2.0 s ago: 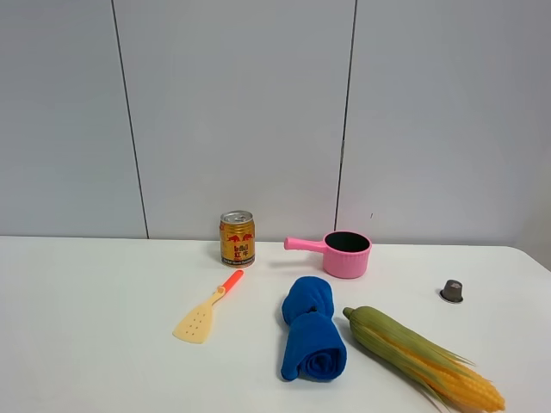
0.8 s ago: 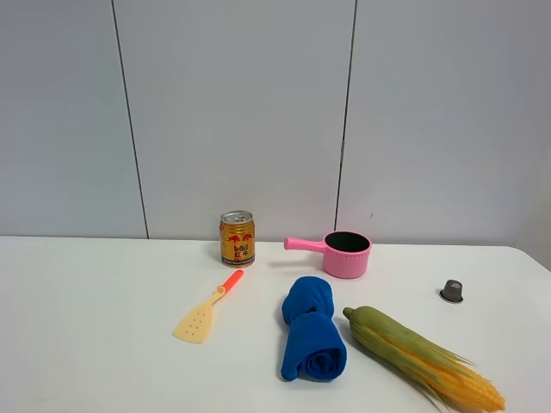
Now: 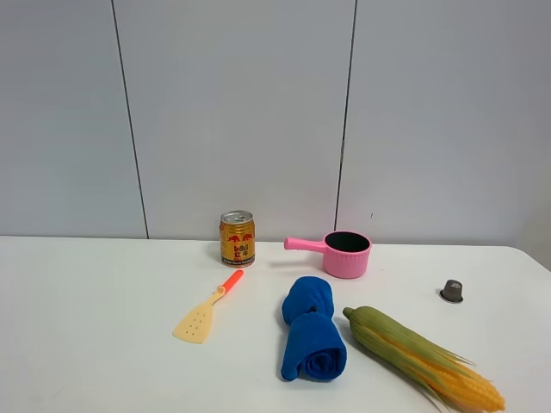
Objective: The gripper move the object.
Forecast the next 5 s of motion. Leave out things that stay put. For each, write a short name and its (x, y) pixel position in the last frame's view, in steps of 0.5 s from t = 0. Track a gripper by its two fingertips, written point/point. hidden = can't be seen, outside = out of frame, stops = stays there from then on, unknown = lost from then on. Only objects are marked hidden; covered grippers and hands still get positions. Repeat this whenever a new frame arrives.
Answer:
small dark coffee capsule: (451, 291) (451, 291) (451, 291) (451, 291) (451, 291) (451, 291) (451, 291) (451, 291) (450, 291) (445, 292) (429, 253)
black robot gripper: outside outside outside outside (483, 200)/(532, 196) (443, 243)/(491, 238) (414, 279)/(463, 273) (422, 292)/(472, 285) (427, 302)/(470, 295) (440, 300)/(459, 297) (426, 261)/(442, 258)

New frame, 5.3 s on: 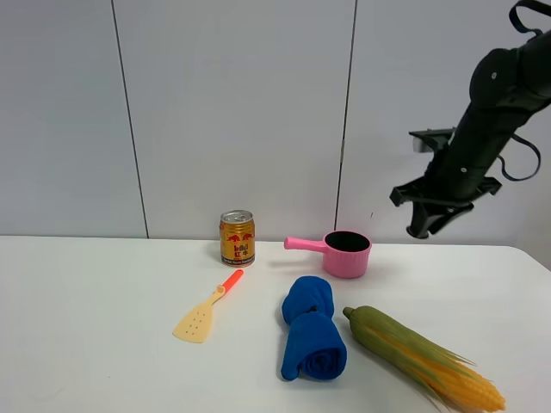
small dark coffee capsule: (419, 228) (373, 194) (351, 218) (342, 234) (343, 257) stops
black robot gripper: (416, 236)/(432, 232) (368, 200)/(384, 199) (347, 224)/(362, 222) (335, 231)/(357, 227) (329, 234)/(366, 224) (336, 171)/(390, 166) (370, 89)/(434, 89) (422, 84)/(494, 82) outside outside outside

